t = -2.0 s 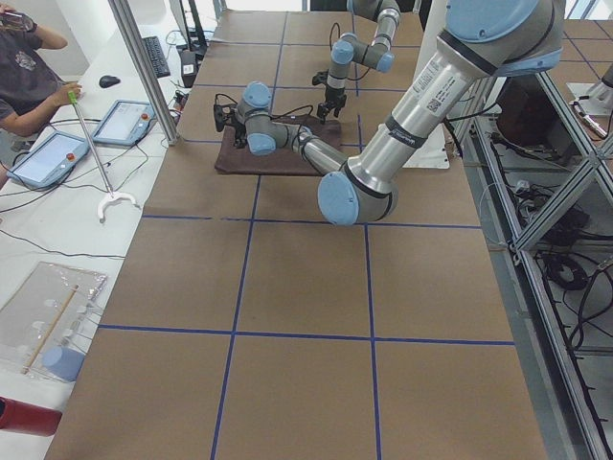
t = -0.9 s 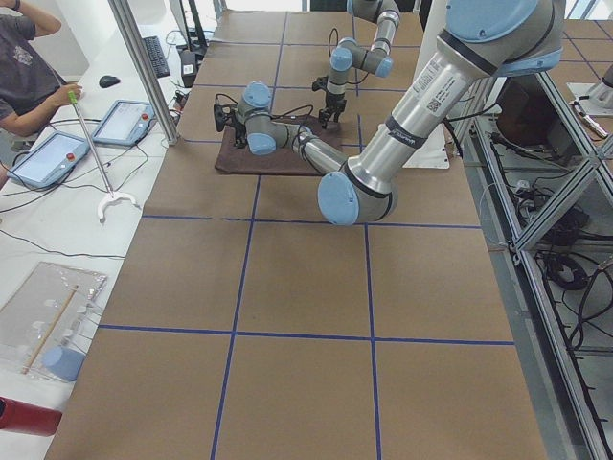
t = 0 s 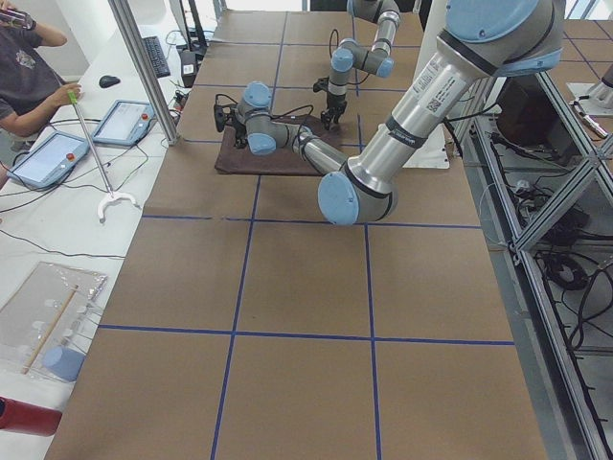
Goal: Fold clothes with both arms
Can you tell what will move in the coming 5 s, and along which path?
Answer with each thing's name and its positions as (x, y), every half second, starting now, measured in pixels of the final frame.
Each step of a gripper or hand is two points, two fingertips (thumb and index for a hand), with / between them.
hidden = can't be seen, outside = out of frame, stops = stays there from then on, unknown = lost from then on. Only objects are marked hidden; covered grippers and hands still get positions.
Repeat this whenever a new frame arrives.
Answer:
black handheld camera: (15, 19) (26, 36) (37, 53) (61, 54) (104, 34) (147, 13) hidden hidden hidden hidden hidden
hand on the left: (5, 11)/(16, 8) (18, 28)/(28, 28) (31, 45)/(40, 49) (56, 48)/(65, 52) (98, 30)/(107, 30) (141, 12)/(149, 8) (170, 19)/(178, 15) (179, 22)/(186, 18) outside outside outside
hand on the right: (76, 83)/(80, 89) (61, 77)/(70, 81) (46, 70)/(59, 72) (46, 67)/(60, 68) (66, 68)/(76, 71) (86, 69)/(92, 73) (90, 68)/(96, 73) (90, 68)/(96, 73) (80, 81)/(83, 86) (60, 105)/(61, 111) (46, 123)/(43, 130)
robot's left gripper: (236, 145)/(233, 126) (236, 146)/(233, 127) (241, 148)/(238, 129) (295, 146)/(288, 129) (330, 168)/(323, 153) (339, 175)/(333, 162) (342, 176)/(337, 167) (339, 169)/(339, 169) (348, 147)/(348, 146) (322, 130)/(322, 130) (276, 139)/(276, 139)
robot's right gripper: (327, 129)/(335, 124) (328, 127)/(331, 125) (329, 125)/(330, 124) (330, 120)/(331, 120) (330, 120)/(331, 119) (330, 120)/(331, 119) (330, 119)/(331, 119) (330, 119)/(331, 118) (338, 105)/(339, 104) (319, 92)/(320, 91) (282, 101)/(283, 101)

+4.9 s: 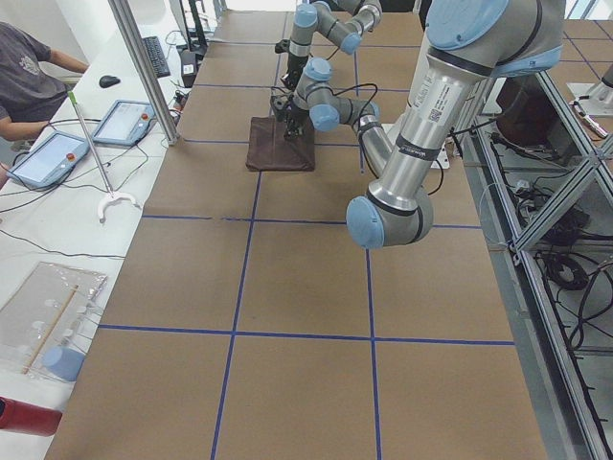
robot's left gripper: (286, 135)/(286, 135) (247, 157)/(247, 156) (222, 173)/(221, 154) (207, 204)/(216, 182) (177, 270)/(198, 246) (201, 314)/(219, 281) (237, 312)/(251, 279) (242, 309)/(256, 275) (248, 315)/(262, 282) (248, 317)/(262, 284) (241, 325)/(257, 292)
robot's right gripper: (291, 97)/(292, 97) (256, 109)/(257, 109) (226, 98)/(238, 93) (233, 66)/(245, 61) (253, 17)/(259, 11) (287, 11)/(288, 3) (294, 18)/(295, 9) (301, 23)/(302, 15) (305, 24)/(306, 16) (308, 25)/(308, 18) (308, 28)/(307, 21)

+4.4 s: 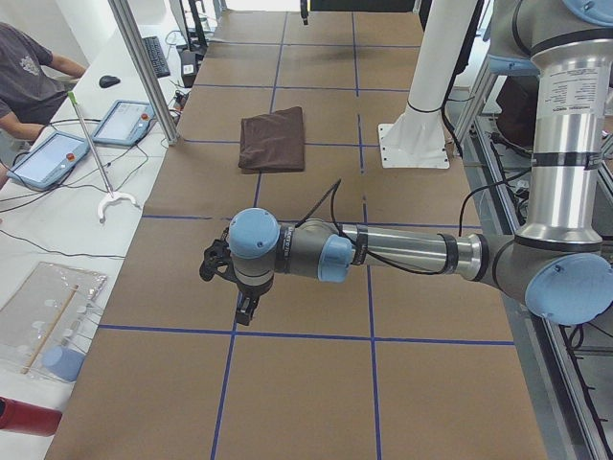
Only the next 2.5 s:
robot's left gripper: (248, 316)/(262, 283) (242, 325)/(257, 292) (240, 326)/(256, 293) (247, 330)/(261, 296) (245, 328)/(259, 295) (241, 325)/(256, 292)

